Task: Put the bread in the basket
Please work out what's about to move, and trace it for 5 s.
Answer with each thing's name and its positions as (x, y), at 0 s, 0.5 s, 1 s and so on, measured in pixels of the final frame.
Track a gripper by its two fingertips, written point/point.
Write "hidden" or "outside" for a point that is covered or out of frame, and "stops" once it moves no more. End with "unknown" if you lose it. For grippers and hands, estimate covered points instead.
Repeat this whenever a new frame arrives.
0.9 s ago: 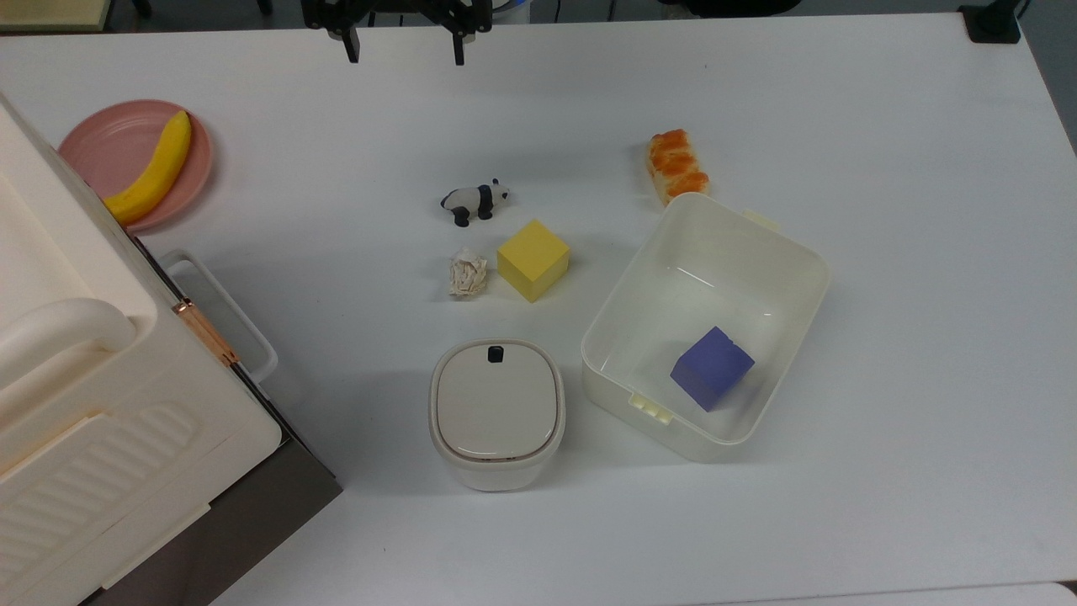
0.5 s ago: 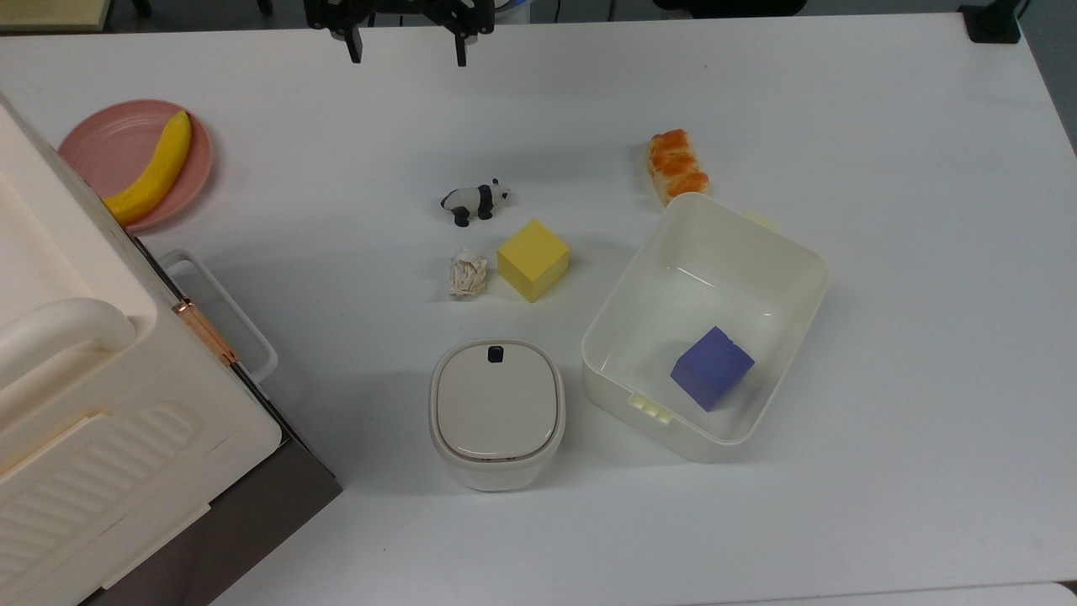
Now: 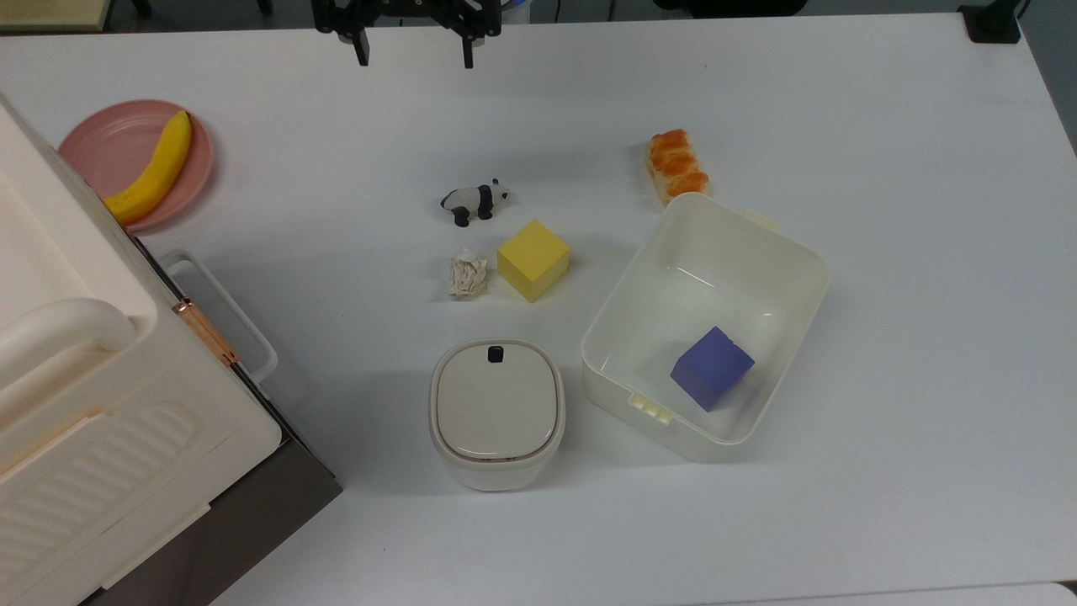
toasted bread loaf: (678, 170) (678, 170) (678, 170) (678, 170) (678, 170) (678, 170) (680, 170) (690, 158) (715, 143) (693, 208) (679, 277)
gripper: (367, 60)/(462, 62) (373, 63)/(468, 64) (408, 71)/(501, 68) (520, 96)/(605, 86) (636, 125)/(705, 108) (648, 158)/(709, 138) (651, 185)/(699, 168) (675, 172)/(684, 169) (703, 145)/(712, 142) (689, 188)/(701, 185) (669, 277)/(691, 277)

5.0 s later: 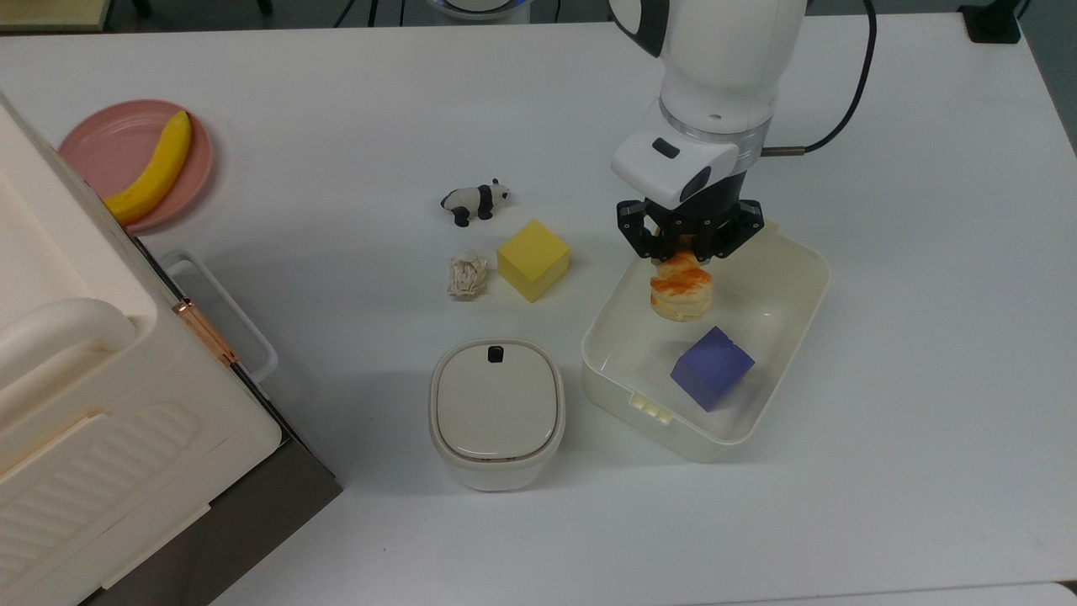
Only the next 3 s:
toasted bread loaf: (680, 276) (667, 314) (636, 331) stops
gripper: (668, 276)/(691, 276) (656, 274)/(713, 276) (642, 263)/(730, 266) (596, 145)/(689, 150) (445, 40)/(545, 42) (356, 47)/(454, 47) (357, 45)/(455, 48)

